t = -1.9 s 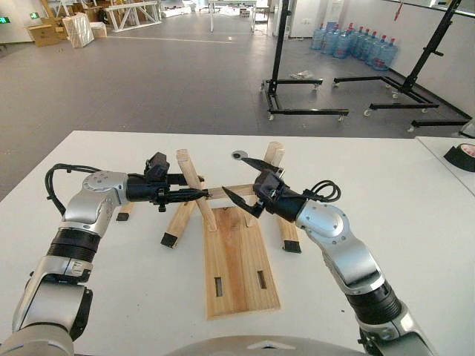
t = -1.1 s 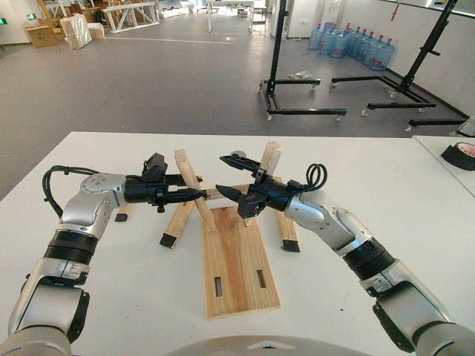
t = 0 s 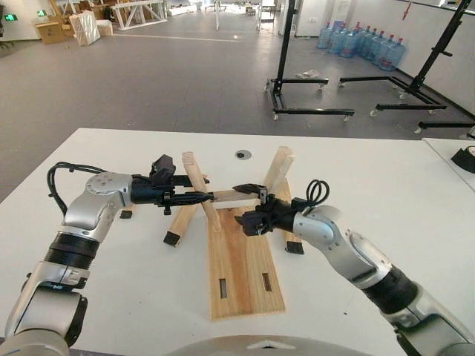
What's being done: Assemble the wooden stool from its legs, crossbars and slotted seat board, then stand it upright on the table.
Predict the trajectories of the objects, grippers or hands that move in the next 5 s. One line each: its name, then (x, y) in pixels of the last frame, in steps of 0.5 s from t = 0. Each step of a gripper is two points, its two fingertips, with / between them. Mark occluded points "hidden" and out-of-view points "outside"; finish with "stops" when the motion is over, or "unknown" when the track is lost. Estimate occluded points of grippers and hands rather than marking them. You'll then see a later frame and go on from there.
left gripper: (209, 181)/(215, 197) (211, 182)/(217, 197) (212, 182)/(218, 198) (211, 183)/(217, 199) (209, 185)/(213, 200) (206, 185)/(209, 201) (213, 185)/(217, 200) (214, 183)/(217, 198) (197, 182)/(203, 200) (140, 174)/(156, 182) (128, 190)/(143, 193)
right gripper: (235, 217)/(232, 188) (240, 197)/(246, 165) (245, 177)/(259, 142) (263, 145)/(298, 128) (249, 159)/(279, 139) (242, 159)/(270, 139) (242, 175)/(265, 156) (260, 149)/(288, 131) (274, 134)/(305, 117) (324, 107)/(360, 102) (312, 138)/(344, 134)

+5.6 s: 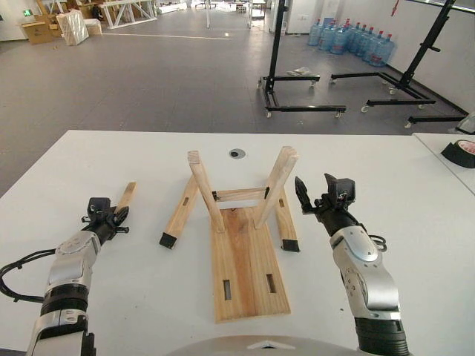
slotted wooden seat board: (247, 262) (247, 262) (247, 262) (242, 256) (239, 253) stops
short wooden crossbar: (124, 202) (160, 201) (197, 201) (212, 194) (212, 183) (223, 189) (235, 197) (243, 204) (275, 225) (310, 184) (300, 182)
left gripper: (114, 208)/(128, 207) (149, 208)/(160, 211) (183, 207)/(192, 214) (199, 198)/(206, 207) (199, 185)/(208, 197) (210, 190)/(218, 203) (222, 196)/(228, 210) (220, 196)/(227, 212) (207, 198)/(220, 216) (191, 185)/(206, 197) (193, 185)/(209, 198)
right gripper: (296, 177)/(325, 174) (280, 200)/(300, 193) (265, 223)/(276, 212) (255, 222)/(264, 208) (251, 200)/(258, 192) (245, 186)/(252, 186) (239, 178)/(249, 183) (247, 184)/(257, 189) (276, 204)/(288, 206) (310, 171)/(327, 174) (299, 168)/(315, 171)

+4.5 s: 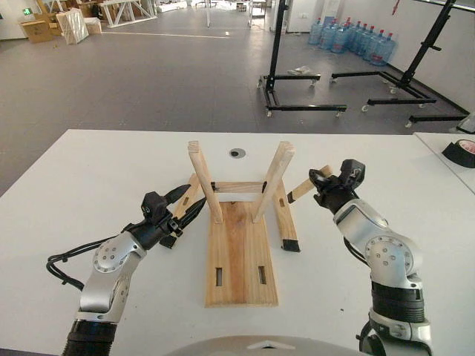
short wooden crossbar: (310, 184) (300, 182) (299, 187) (301, 190) (304, 192) (309, 191) (307, 191) stops
wooden stool leg with taped end: (285, 215) (285, 215) (286, 216) (293, 216) (301, 217) stops
left gripper: (191, 185)/(206, 197) (193, 185)/(209, 198) (193, 186)/(209, 198) (192, 187)/(208, 199) (192, 188)/(207, 200) (192, 188)/(208, 201) (191, 189)/(207, 201) (191, 190)/(207, 202) (187, 190)/(203, 201) (179, 189)/(199, 199) (176, 189)/(199, 199)
right gripper: (310, 171)/(327, 174) (299, 168)/(315, 171) (298, 174)/(315, 177) (298, 177)/(315, 178) (297, 184)/(314, 182) (299, 195)/(316, 191) (300, 169)/(319, 164) (296, 153)/(313, 149) (332, 132)/(353, 129) (324, 177)/(350, 175) (301, 220)/(326, 218)

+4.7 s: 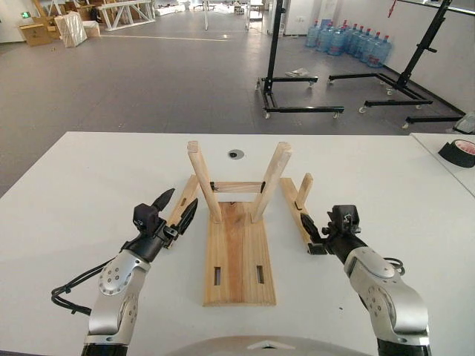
short wooden crossbar: (304, 191) (306, 191) (312, 166) (325, 96) (264, 182) (264, 195) (261, 201) (248, 221) (243, 234) (246, 235) (250, 245)
wooden stool leg with taped end: (302, 217) (304, 216) (295, 191) (256, 122) (218, 213) (220, 226) (218, 228) (204, 233) (197, 236) (201, 234) (204, 238)
left gripper: (174, 188)/(197, 198) (177, 190)/(200, 200) (184, 191)/(202, 201) (201, 191)/(202, 205) (192, 188)/(201, 197) (199, 183)/(196, 191) (200, 188)/(199, 197) (198, 196)/(198, 211) (200, 202)/(200, 221) (206, 202)/(206, 221) (212, 213)/(212, 237)
right gripper: (301, 214)/(330, 212) (301, 224)/(322, 221) (295, 212)/(314, 207) (273, 172)/(290, 161) (244, 254)/(254, 233) (248, 265)/(256, 242) (253, 263)/(258, 240) (272, 257)/(277, 236) (263, 263)/(272, 236) (256, 291)/(261, 253) (252, 294)/(260, 257)

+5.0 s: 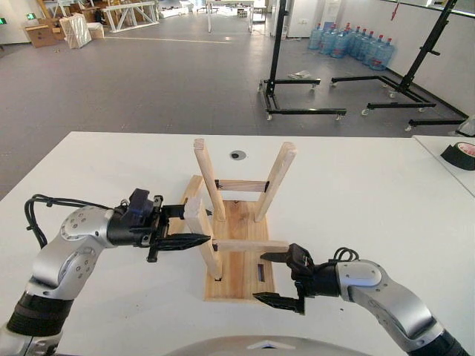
slotted wooden seat board: (239, 250) (240, 247) (242, 245) (242, 245) (242, 245) (246, 244) stops
wooden stool leg with taped end: (204, 238) (200, 243) (196, 248) (196, 248) (196, 248) (204, 248) stops
wooden stool leg with taped end: (183, 211) (183, 211) (183, 211) (183, 211) (181, 211) (174, 203) (148, 151) (214, 173) (235, 186) (237, 189) (257, 178)
left gripper: (212, 213)/(212, 237) (203, 230)/(204, 257) (194, 246)/(197, 277) (172, 213)/(189, 231) (161, 217)/(183, 225) (157, 211)/(179, 215) (136, 165)/(157, 167) (193, 183)/(205, 200) (209, 196)/(219, 217) (210, 199)/(220, 221) (217, 196)/(217, 213)
right gripper: (252, 294)/(260, 257) (249, 290)/(260, 254) (245, 286)/(260, 251) (245, 286)/(260, 251) (241, 280)/(255, 248) (247, 276)/(260, 244) (263, 243)/(278, 217) (265, 193)/(268, 173) (240, 190)/(240, 172) (230, 189)/(231, 175) (252, 174)/(255, 163)

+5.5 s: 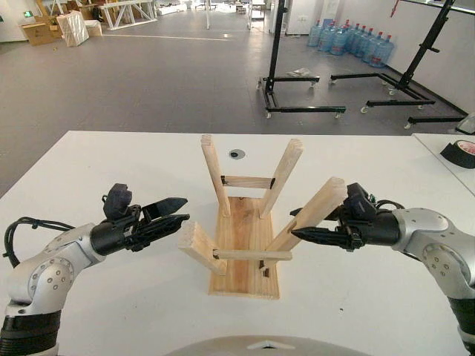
slotted wooden seat board: (244, 246) (246, 251) (247, 255) (245, 252) (245, 252) (245, 252) (246, 253) (261, 250) (274, 244) (276, 243) (269, 247)
wooden stool leg: (216, 176) (218, 179) (219, 182) (217, 180) (218, 179) (221, 179) (223, 179) (230, 178) (232, 177) (237, 176) (246, 174)
wooden stool leg: (281, 178) (284, 182) (286, 185) (284, 183) (284, 183) (286, 184) (289, 185) (296, 177) (298, 168) (303, 170) (312, 180)
short wooden crossbar: (248, 182) (250, 186) (251, 189) (249, 186) (250, 186) (253, 186) (255, 187) (262, 182) (264, 178) (269, 178) (278, 182)
short wooden crossbar: (252, 255) (254, 262) (254, 267) (252, 264) (250, 263) (248, 263) (246, 263) (254, 257) (263, 251) (275, 251) (282, 256)
wooden stool leg with taped end: (202, 249) (201, 256) (201, 261) (199, 257) (198, 255) (196, 254) (194, 253) (202, 249) (213, 248) (225, 248) (232, 244)
wooden stool leg with taped end: (304, 225) (305, 231) (306, 237) (301, 241) (299, 244) (299, 246) (299, 248) (305, 237) (313, 226) (323, 229) (330, 241)
left gripper: (188, 200)/(190, 217) (194, 190)/(197, 210) (200, 182)/(202, 205) (201, 185)/(204, 209) (202, 185)/(207, 209) (204, 182)/(210, 209) (206, 179)/(213, 208) (205, 179)/(211, 206) (214, 180)/(223, 207) (224, 173)/(234, 202) (223, 162)/(234, 191)
right gripper: (291, 232)/(290, 213) (293, 242)/(289, 221) (293, 250)/(287, 228) (286, 256)/(283, 234) (283, 260)/(281, 237) (282, 261)/(282, 238) (282, 263)/(282, 239) (289, 251)/(288, 227) (291, 239)/(290, 214) (299, 229)/(299, 204) (312, 225)/(312, 200)

